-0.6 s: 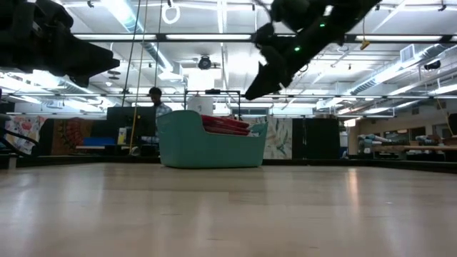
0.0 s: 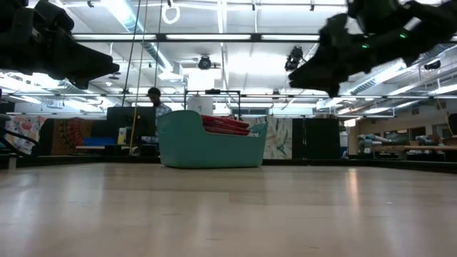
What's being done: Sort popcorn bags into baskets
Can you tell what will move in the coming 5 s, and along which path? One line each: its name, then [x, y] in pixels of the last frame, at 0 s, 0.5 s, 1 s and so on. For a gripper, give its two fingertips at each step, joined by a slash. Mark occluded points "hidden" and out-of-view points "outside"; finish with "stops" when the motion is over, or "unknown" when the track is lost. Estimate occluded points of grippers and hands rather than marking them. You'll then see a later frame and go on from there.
robot's right gripper: [288, 77]/[289, 84] [317, 79]/[318, 87] [329, 74]/[329, 82] [339, 86]/[340, 93] [344, 83]/[344, 92] stops

